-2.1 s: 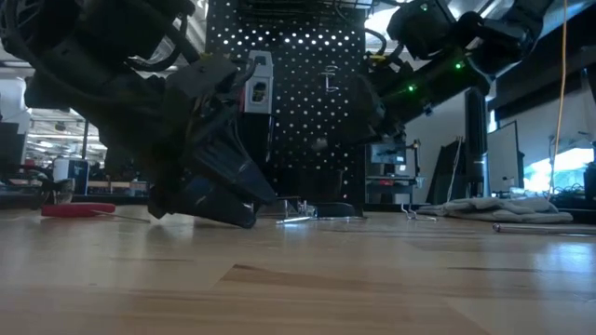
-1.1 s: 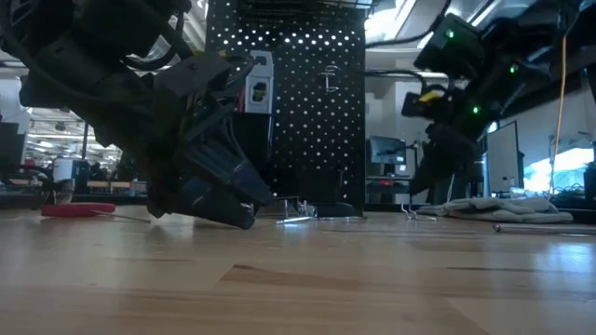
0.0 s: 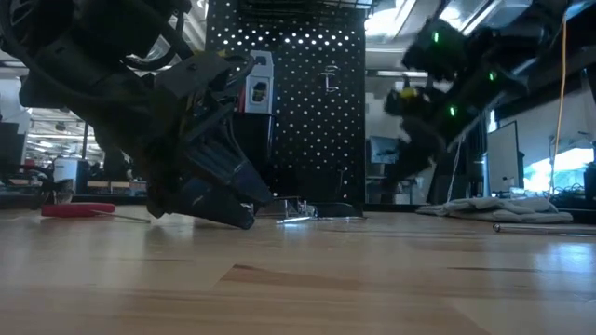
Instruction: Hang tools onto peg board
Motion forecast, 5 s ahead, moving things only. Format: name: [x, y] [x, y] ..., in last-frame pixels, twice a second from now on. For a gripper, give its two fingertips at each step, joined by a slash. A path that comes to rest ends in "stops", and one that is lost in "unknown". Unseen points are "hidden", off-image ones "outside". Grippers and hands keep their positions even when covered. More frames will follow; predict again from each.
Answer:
small metal peg hook: [393, 191] [347, 112] [322, 142] hidden hidden hidden hidden hidden hidden hidden hidden
silver metal clip: [300, 208] [300, 208] [300, 208] [300, 208] [300, 208] [297, 208] [283, 209] [277, 210] [277, 210] [277, 209] [279, 185]
dark rectangular metal piece: [277, 207] [277, 207] [277, 207] [277, 207] [277, 207] [271, 206] [248, 206] [237, 207] stops
robot's left gripper: [250, 224]/[265, 204] [250, 223]/[266, 203] [254, 219]/[269, 198] [235, 226]/[248, 208] [260, 194]/[274, 183] [258, 193]/[270, 182] [257, 194]/[270, 182] [251, 200]/[262, 193] [250, 200]/[260, 196] [252, 202]/[261, 199] [253, 206]/[262, 207]
robot's right gripper: [383, 184]/[384, 184] [327, 96]/[327, 96] [304, 121]/[305, 122] [314, 95]/[316, 107] [326, 155]/[327, 159] [295, 201]/[301, 195] [285, 219]/[294, 213] [291, 213]/[292, 213] [290, 177]/[297, 177] [282, 183]/[292, 188] [291, 217]/[299, 218]

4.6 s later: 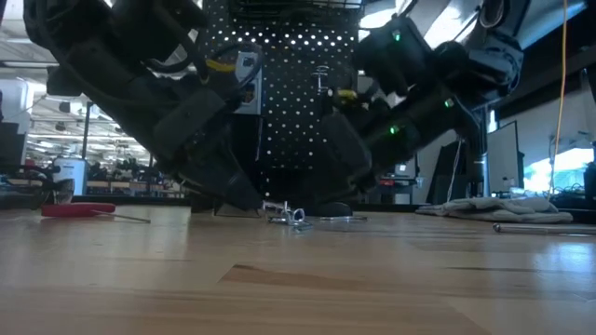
silver metal clip: [277, 209] [279, 179] [281, 148] [298, 132] hidden hidden hidden hidden hidden hidden hidden
dark rectangular metal piece: [237, 207] [237, 207] [237, 207] [237, 207] [237, 207] [237, 207] [239, 207] [240, 207] [261, 180] [287, 145] [288, 144]
robot's left gripper: [250, 207]/[258, 205] [255, 205]/[264, 206] [241, 214]/[246, 216] [211, 186]/[213, 183] [220, 181]/[224, 176] [223, 183]/[227, 181] [238, 184]/[236, 195] [232, 212]/[231, 219] [230, 214]/[230, 214] [278, 151]/[278, 150] [278, 151]/[279, 149]
robot's right gripper: [285, 198]/[294, 201] [291, 217]/[298, 218] [288, 173]/[292, 176] [312, 133]/[316, 133] [309, 150]/[316, 152] [299, 104]/[301, 118] [300, 173]/[303, 177] [299, 172]/[302, 176] [299, 167]/[302, 171] [290, 144]/[292, 153] [287, 135]/[287, 138]

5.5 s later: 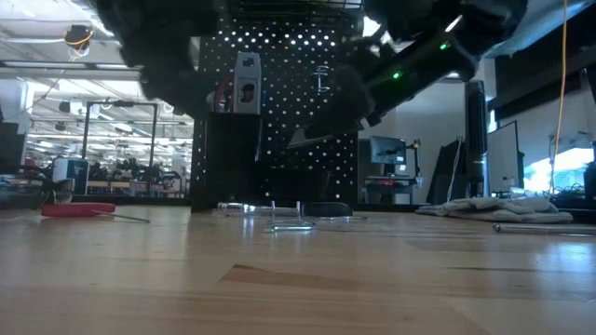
dark rectangular metal piece: [308, 137] [312, 151] hidden hidden hidden hidden hidden hidden hidden hidden hidden
black-handled ratchet wrench: [287, 209] [287, 209] [287, 209] [286, 209] [284, 209] [282, 207] [278, 200] [280, 186] [274, 174] [272, 169] [273, 174]
metal peg hook: [342, 219] [342, 219] [342, 219] [343, 219] [344, 219] [351, 221] [365, 224] stops
robot's left gripper: [205, 119]/[205, 109] [143, 132]/[144, 124] [160, 137]/[161, 126] [171, 155]/[172, 147] [175, 153]/[177, 146] [177, 152]/[180, 145] [176, 153]/[182, 144] [146, 143]/[156, 119] [199, 177]/[220, 135] [252, 192]/[268, 155] [253, 200]/[271, 168]
robot's right gripper: [307, 131]/[309, 131] [308, 137]/[312, 138] [345, 124]/[350, 131] [347, 176]/[348, 174] [333, 214]/[334, 211] [337, 220]/[336, 219] [340, 193]/[337, 192] [343, 167]/[341, 168] [327, 142]/[329, 146] [323, 132]/[324, 137] [328, 127]/[328, 132]

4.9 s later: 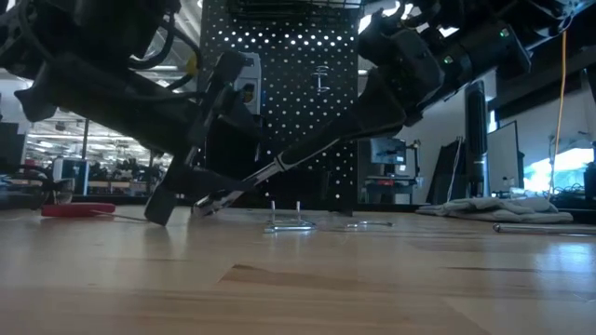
double-prong metal hook: [290, 221] [292, 218] [283, 212] [283, 212] [283, 212] [284, 213] [277, 214] [230, 217] [206, 219] stops
black-handled ratchet wrench: [274, 167] [272, 199] [260, 207] [260, 207] [260, 207] [261, 207] [257, 205] [224, 190] [201, 106] [183, 10] [190, 2]
robot's left gripper: [252, 202]/[270, 167] [270, 180]/[281, 165] [281, 184]/[288, 174] [317, 81]/[330, 47] [286, 133]/[305, 123] [255, 197]/[280, 195] [252, 225]/[275, 225] [255, 224]/[259, 224] [246, 132]/[250, 130] [226, 5]/outside outside
robot's right gripper: [328, 128]/[328, 133] [336, 110]/[333, 116] [340, 121]/[338, 124] [358, 146]/[351, 153] [377, 174]/[367, 175] [377, 173]/[367, 175] [375, 171]/[366, 173] [376, 172]/[366, 174] [391, 146]/[380, 154] [329, 28]/[325, 52] outside

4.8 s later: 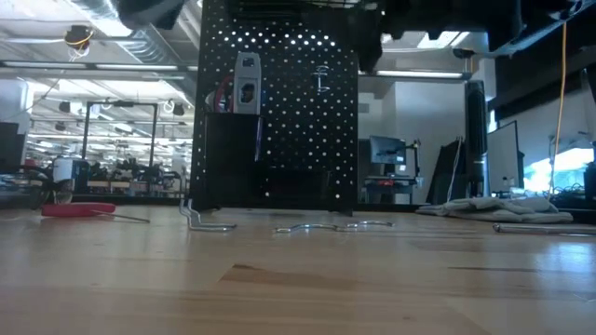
black-handled ratchet wrench: [172, 2] [216, 3] [245, 14] [257, 32] [257, 33] [253, 22] [249, 11] [226, 8] [207, 17] [201, 28] [218, 68]
robot's left gripper: outside outside outside outside outside outside outside outside outside [193, 2]/outside [221, 50]/[223, 46]
robot's right gripper: outside/[304, 8] outside outside outside outside outside outside outside outside/[324, 6] outside outside/[319, 2]

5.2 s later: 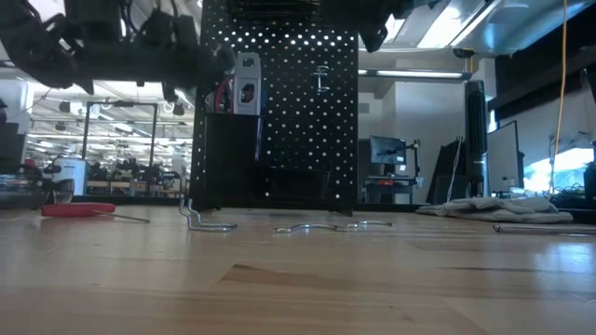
black-handled ratchet wrench: [226, 91] [223, 107] stops
red T-handle hex key: [86, 211] [86, 211] [86, 211] [86, 211] [86, 211] [85, 211] [85, 211] [105, 195] [181, 127] [229, 102] [252, 113]
clear safety glasses: [34, 190] [34, 190] [34, 190] [29, 191] [20, 193] [6, 195] stops
robot's left gripper: [228, 70]/[230, 67] [230, 90]/[236, 84] [212, 51]/[217, 39] [149, 119]/[151, 102] [96, 193]/[103, 192] [71, 197]/[81, 200] [75, 219]/[83, 222] [87, 210]/[89, 211] [186, 127]/[187, 123] [226, 112]/[229, 108] [259, 128]/[262, 128]
robot's right gripper: outside/[318, 10] [317, 13]/[315, 26] [324, 15]/[321, 29] [327, 19]/[323, 33] [338, 45]/[334, 56] [338, 45]/[334, 56] [336, 48]/[333, 58] [341, 53]/[337, 63] [338, 49]/[337, 64] [325, 65]/[324, 91] [281, 90]/[288, 122]

